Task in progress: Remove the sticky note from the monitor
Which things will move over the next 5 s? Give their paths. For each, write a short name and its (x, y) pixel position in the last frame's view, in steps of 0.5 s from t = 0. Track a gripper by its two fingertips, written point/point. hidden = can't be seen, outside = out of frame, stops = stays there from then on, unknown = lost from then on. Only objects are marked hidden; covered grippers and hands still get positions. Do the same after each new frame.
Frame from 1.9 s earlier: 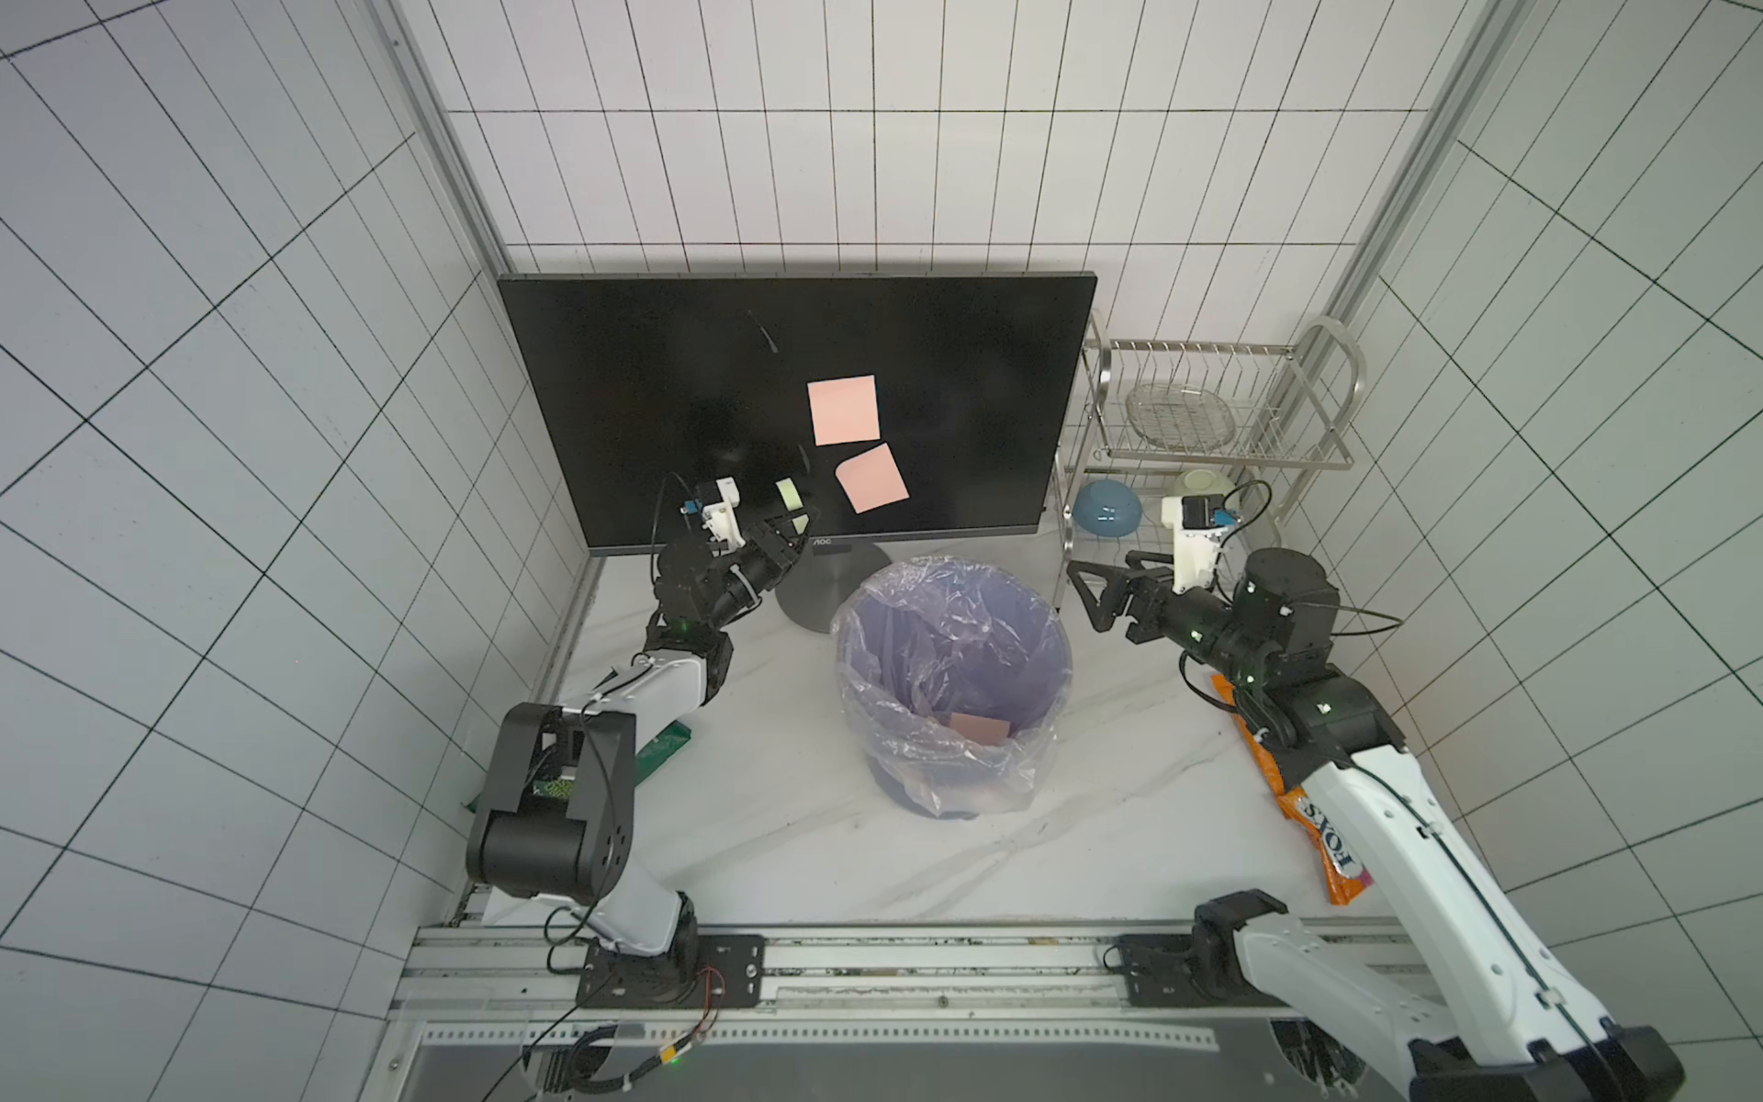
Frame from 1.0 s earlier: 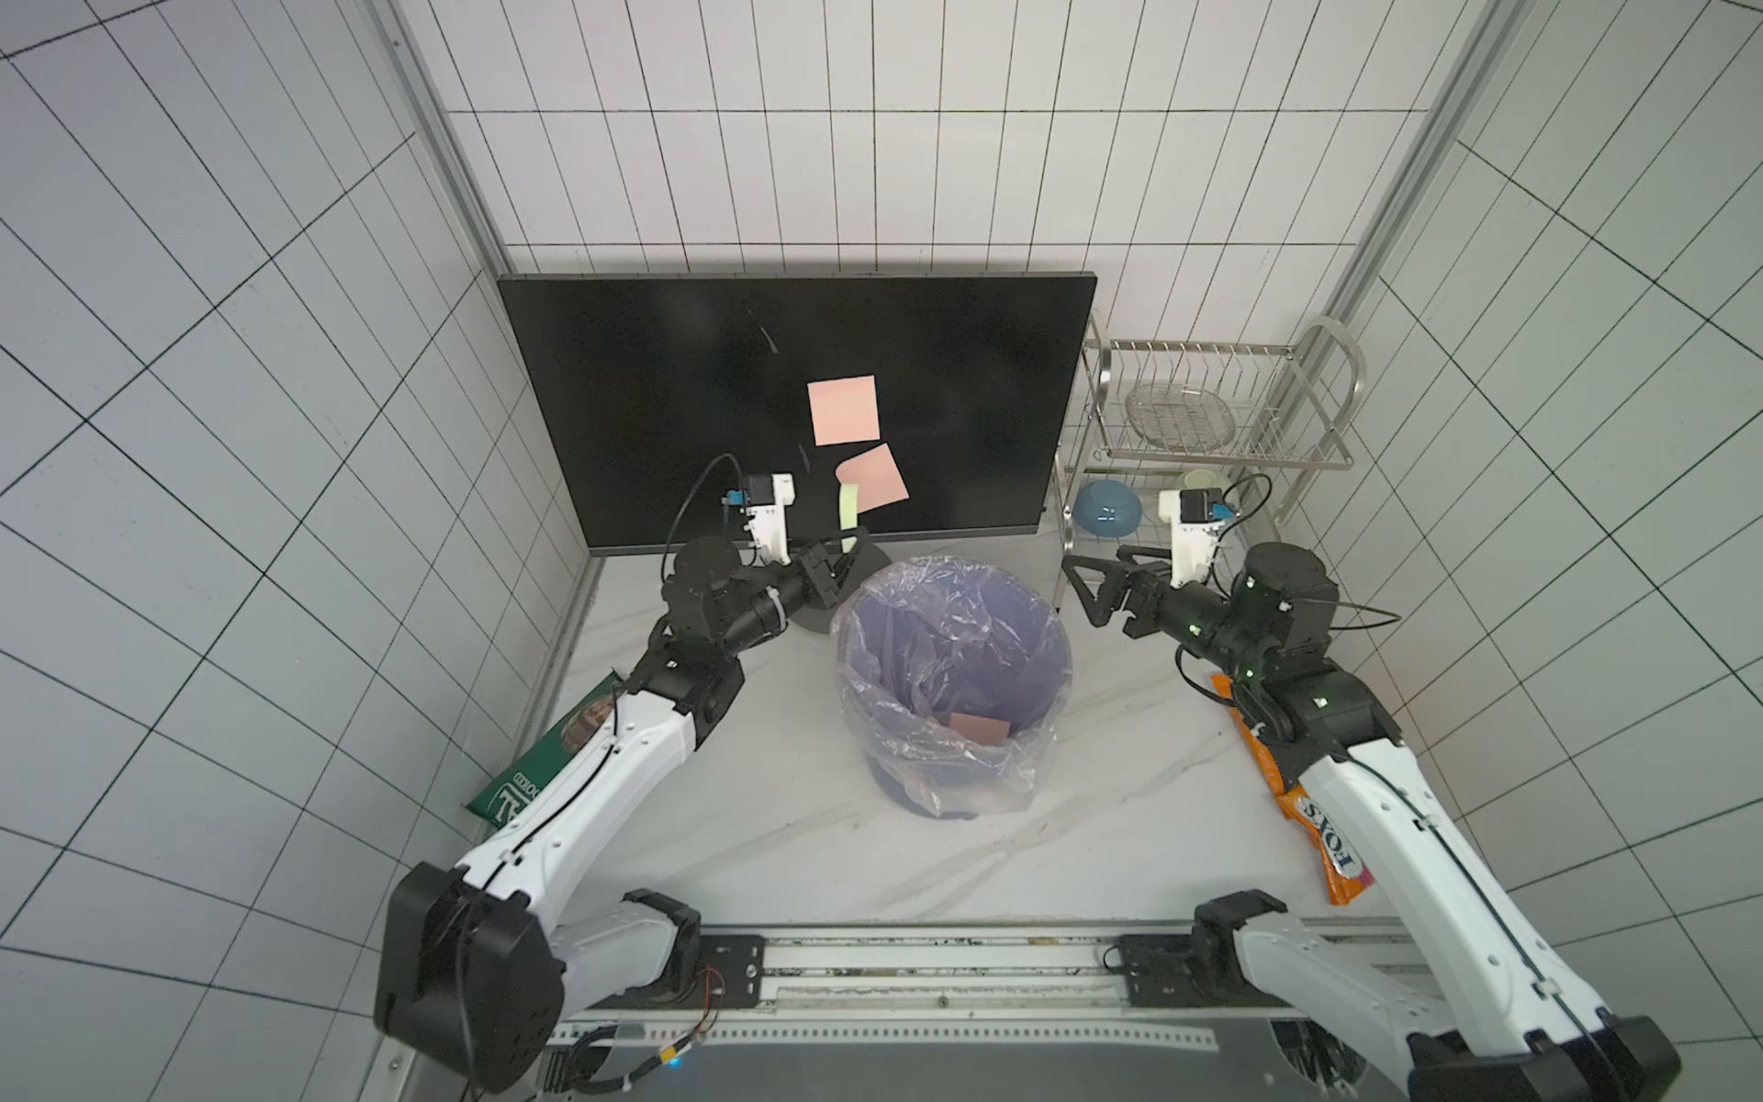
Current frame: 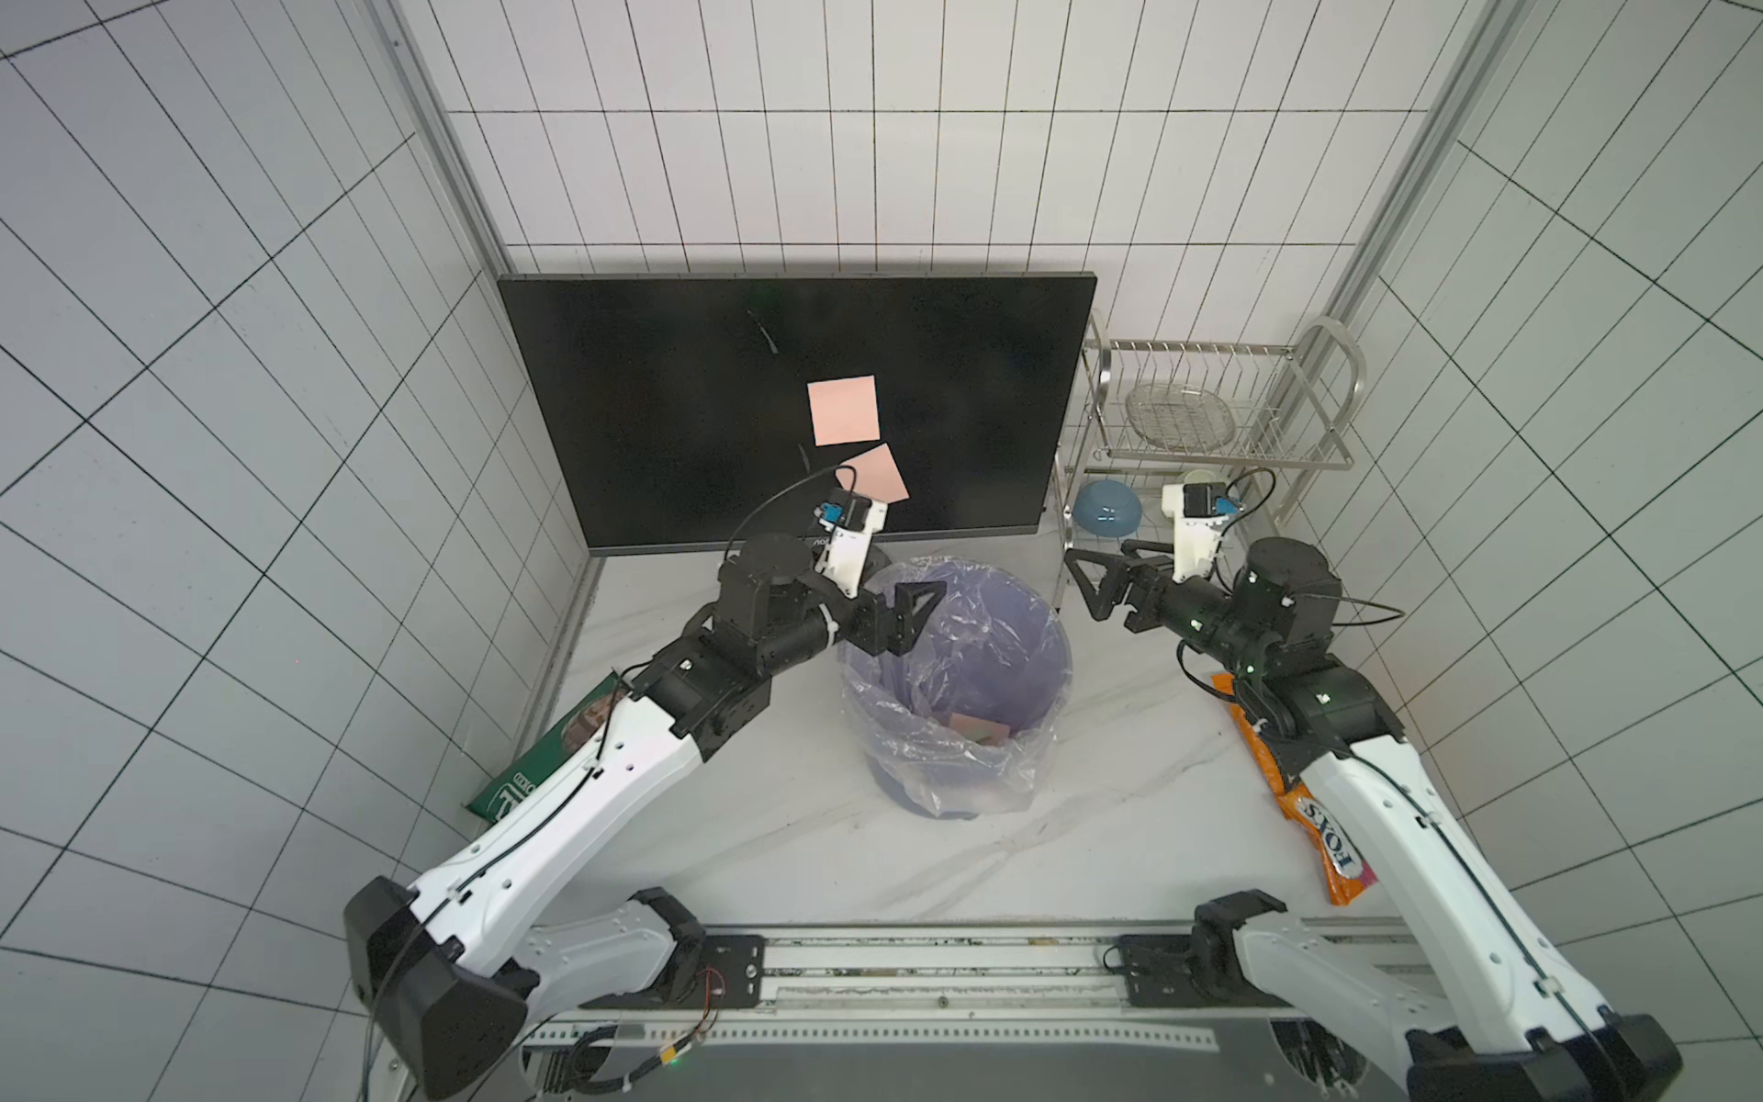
pink sticky note: (843, 410) (843, 410) (843, 410) (843, 410) (843, 410) (843, 410) (849, 417) (946, 547) (990, 715) (978, 730) (978, 730)
robot's left gripper: (885, 559)/(942, 587) (793, 492)/(833, 480) (824, 475)/(841, 448) (839, 450)/(849, 425) (835, 438)/(845, 420) (832, 428)/(835, 423) (833, 429)/(834, 429) (937, 539)/(939, 540) (925, 604)/(953, 623) (818, 561)/(880, 580) (787, 568)/(840, 570)
robot's right gripper: (1066, 554)/(1121, 546) (1057, 551)/(1110, 543) (1056, 550)/(1108, 543) (1056, 550)/(1108, 543) (1057, 550)/(1109, 542) (1057, 550)/(1109, 542) (1054, 551)/(1105, 544) (1052, 552)/(1103, 544) (1033, 533)/(1082, 526) (958, 495)/(1003, 492) (896, 499)/(933, 496)

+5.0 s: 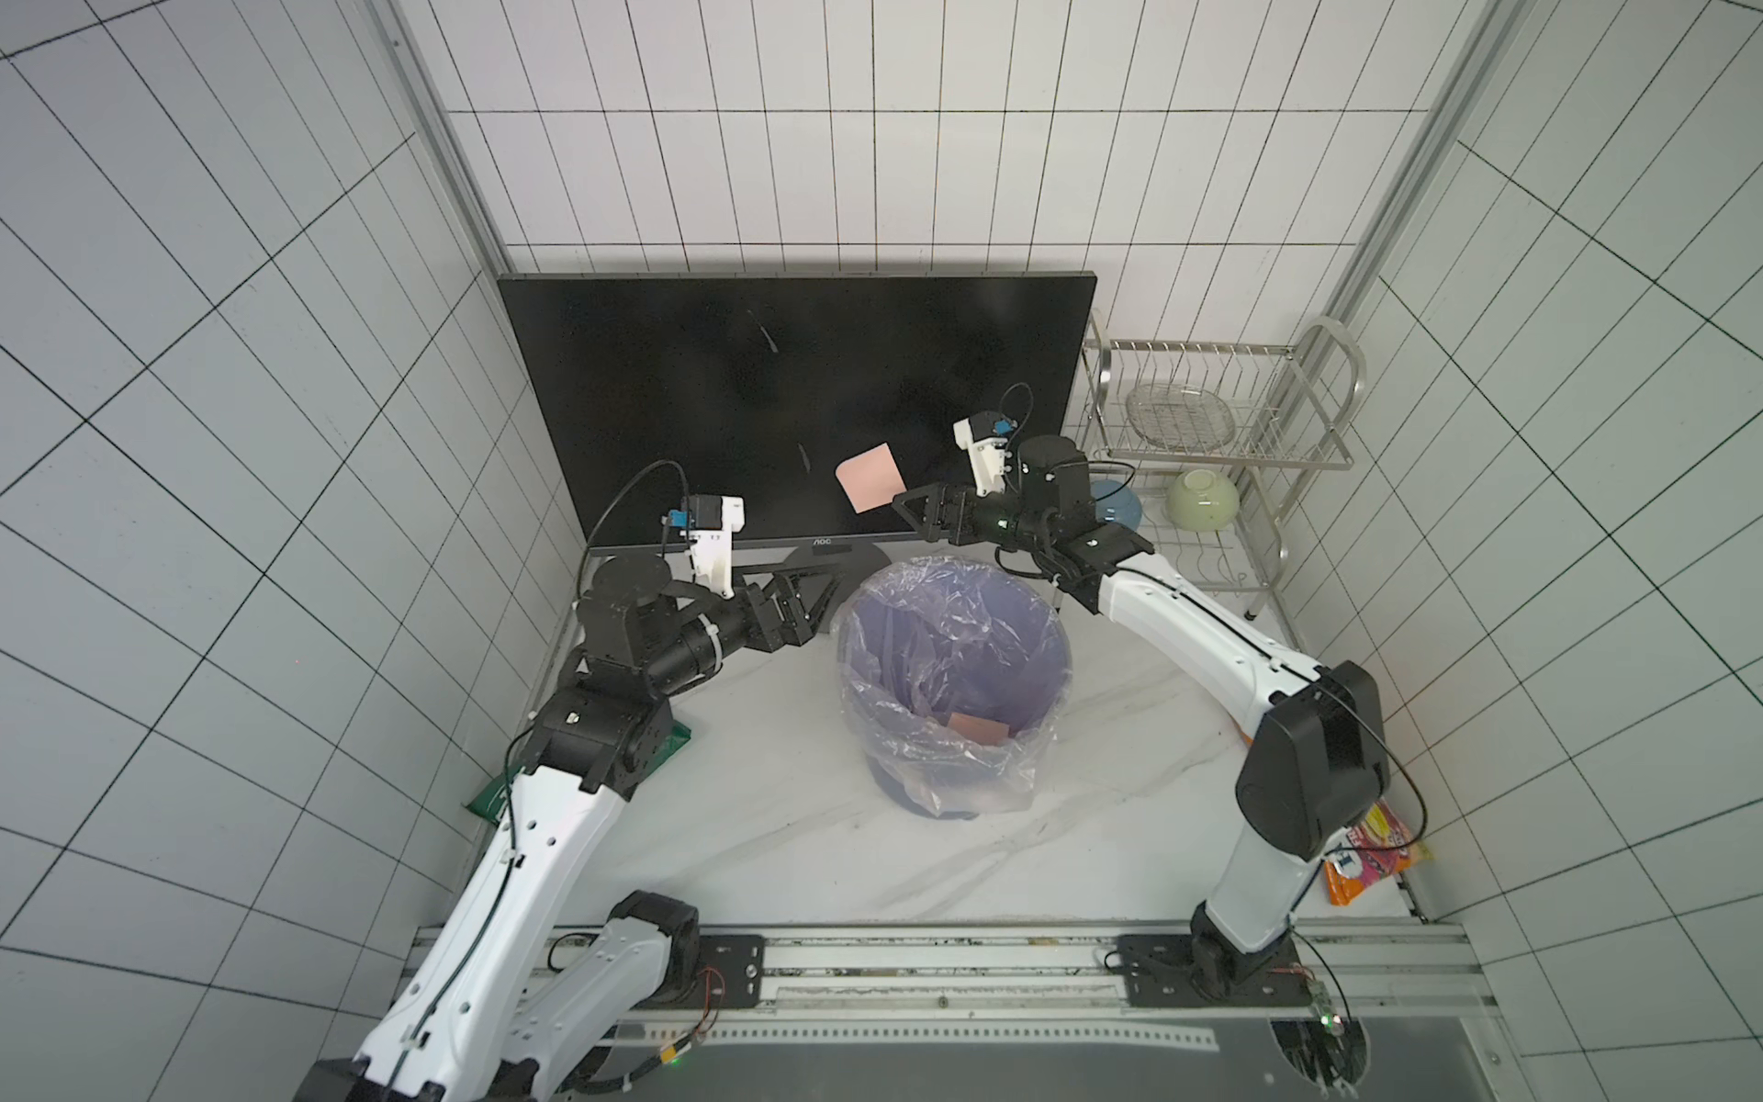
pink sticky note: (871, 477) (871, 477) (871, 477) (871, 477) (871, 481) (907, 509) (956, 603) (954, 716) stops
robot's left gripper: (787, 568)/(840, 570) (777, 569)/(829, 570) (775, 568)/(827, 569) (770, 569)/(824, 571) (770, 569)/(823, 571) (771, 569)/(824, 570) (774, 560)/(826, 559) (773, 555)/(825, 553) (697, 581)/(759, 563) (662, 654)/(727, 625) (659, 636)/(724, 615)
robot's right gripper: (896, 499)/(933, 496) (884, 500)/(915, 498) (879, 494)/(901, 493) (884, 485)/(889, 485) (883, 488)/(885, 488) (932, 493)/(934, 492) (991, 618)/(993, 616) (997, 626)/(1021, 604) (1135, 603)/(1208, 607) (1143, 656)/(1212, 677) (1153, 644)/(1220, 658)

